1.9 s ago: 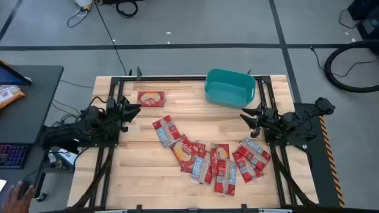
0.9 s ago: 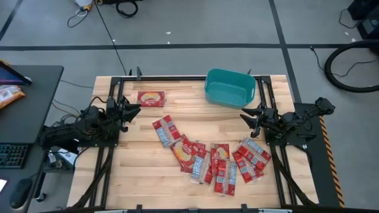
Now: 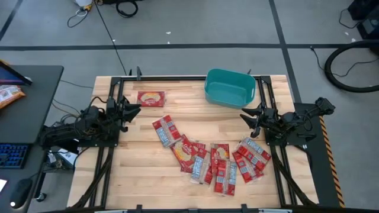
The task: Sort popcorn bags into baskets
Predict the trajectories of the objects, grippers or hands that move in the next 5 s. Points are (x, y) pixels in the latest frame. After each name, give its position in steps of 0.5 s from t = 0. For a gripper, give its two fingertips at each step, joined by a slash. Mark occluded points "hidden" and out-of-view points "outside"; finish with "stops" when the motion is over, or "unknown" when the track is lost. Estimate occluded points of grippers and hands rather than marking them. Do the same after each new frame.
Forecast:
robot's left gripper: (141, 105)/(141, 109) (138, 103)/(138, 106) (144, 105)/(144, 108) (153, 112)/(153, 116) (153, 111)/(153, 115) (154, 115)/(153, 120) (147, 111)/(146, 116) (149, 112)/(148, 117) stops
robot's right gripper: (240, 114)/(241, 109) (241, 113)/(242, 108) (243, 107)/(245, 103) (234, 107)/(236, 102) (215, 117)/(218, 112) (202, 119)/(205, 114) (217, 149)/(221, 144) (239, 153)/(246, 148) (237, 154)/(245, 147) (241, 151)/(244, 147) (244, 150)/(244, 150)

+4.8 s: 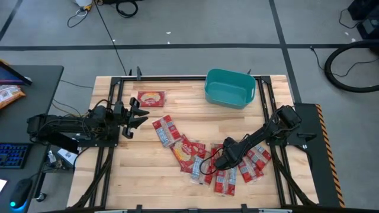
red popcorn bag: (255, 153) (250, 149) (247, 147) (247, 147) (247, 147) (248, 147) (241, 140) (226, 123) (226, 104) (225, 86) (225, 91)
robot's right gripper: (243, 151)/(244, 150) (239, 144)/(239, 144) (232, 141)/(233, 139) (229, 148)/(235, 142) (234, 148)/(241, 141) (242, 147)/(244, 144) (237, 141)/(238, 139) (220, 123)/(221, 120) (222, 100)/(223, 97) (222, 87)/(223, 85) (220, 93)/(221, 89)

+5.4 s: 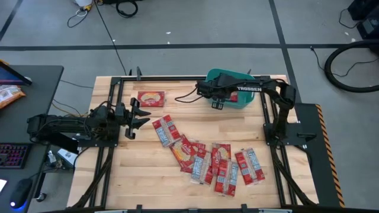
red popcorn bag: (151, 99) (151, 99) (151, 99) (151, 99) (151, 99) (151, 99) (151, 99) (151, 99) (151, 100) (152, 101) (162, 106)
robot's left gripper: (151, 114)/(150, 118) (151, 114)/(151, 119) (154, 119)/(153, 124) (160, 125)/(159, 129) (159, 130)/(159, 136) (156, 118)/(158, 124) (149, 108)/(152, 113) (150, 103)/(151, 108) (149, 104)/(149, 108) (149, 107)/(149, 108) (161, 108)/(161, 109)
robot's right gripper: (220, 95)/(222, 88) (213, 104)/(216, 97) (199, 122)/(201, 114) (195, 141)/(196, 132) (200, 133)/(202, 125) (199, 134)/(200, 126) (195, 136)/(196, 128) (191, 136)/(192, 128) (191, 138)/(192, 130) (190, 136)/(191, 128) (187, 134)/(187, 124)

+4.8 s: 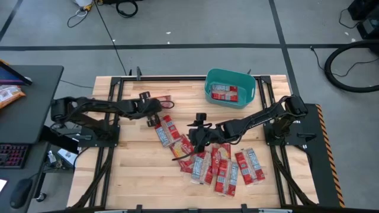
red popcorn bag: (158, 103) (172, 114) (180, 122) (182, 122) (188, 113) (200, 104) (212, 95) (222, 90) (228, 92) (230, 93) (231, 93)
robot's left gripper: (157, 107)/(157, 108) (168, 117)/(168, 118) (175, 127)/(175, 128) (174, 119)/(174, 124) (165, 118)/(166, 126) (162, 127)/(162, 135) (162, 128)/(162, 136) (163, 127)/(162, 135) (162, 128)/(162, 136) (162, 136)/(162, 144) (166, 143)/(166, 150)
robot's right gripper: (187, 134)/(187, 126) (186, 132)/(187, 121) (187, 129)/(187, 122) (190, 124)/(190, 123) (197, 116)/(197, 115) (209, 100)/(209, 98) (223, 87)/(223, 85) (224, 87)/(223, 85) (240, 82)/(237, 76) (231, 84)/(230, 78) (215, 98)/(217, 92)

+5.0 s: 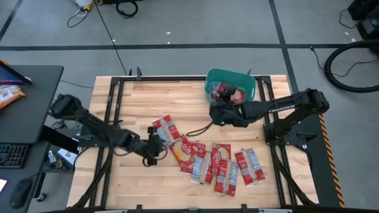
red popcorn bag: (167, 131) (167, 131) (167, 130) (171, 133) (176, 137) (178, 136) (179, 136) (189, 123) (202, 104) (211, 86) (223, 80)
robot's left gripper: (166, 142)/(166, 150) (168, 141)/(168, 151) (167, 140)/(167, 146) (166, 142)/(166, 143) (169, 140)/(169, 140) (173, 141)/(173, 141) (174, 139)/(174, 140) (170, 132)/(170, 140) (165, 130)/(166, 137) stops
robot's right gripper: (216, 97)/(218, 91) (212, 103)/(214, 96) (207, 110)/(209, 103) (192, 130)/(192, 124) (182, 142)/(181, 134) (180, 141)/(180, 133) (180, 138)/(180, 136) (189, 126)/(189, 125) (202, 102)/(202, 101) (210, 87)/(211, 86) (223, 75)/(224, 74)

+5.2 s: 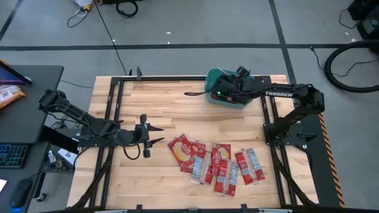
red popcorn bag: (228, 79) (235, 89) stops
red popcorn bag: (184, 151) (184, 151) (184, 151) (184, 151) (184, 151) (184, 151) (184, 151) (184, 150) (184, 146) (184, 142) (184, 140)
robot's left gripper: (164, 130)/(165, 138) (164, 130)/(165, 138) (165, 133)/(166, 141) (169, 141)/(169, 148) (169, 145)/(169, 152) (171, 147)/(170, 153) (172, 147)/(170, 156) (175, 147)/(173, 153) (172, 150)/(172, 150) (173, 143)/(173, 143) (176, 142)/(176, 142)
robot's right gripper: (229, 78)/(230, 77) (235, 83)/(237, 81) (221, 87)/(225, 81) (207, 109)/(210, 103) (199, 125)/(202, 118) (201, 133)/(203, 126) (203, 134)/(206, 127) (204, 137)/(206, 131) (199, 145)/(200, 137) (197, 144)/(198, 136) (194, 146)/(194, 138)

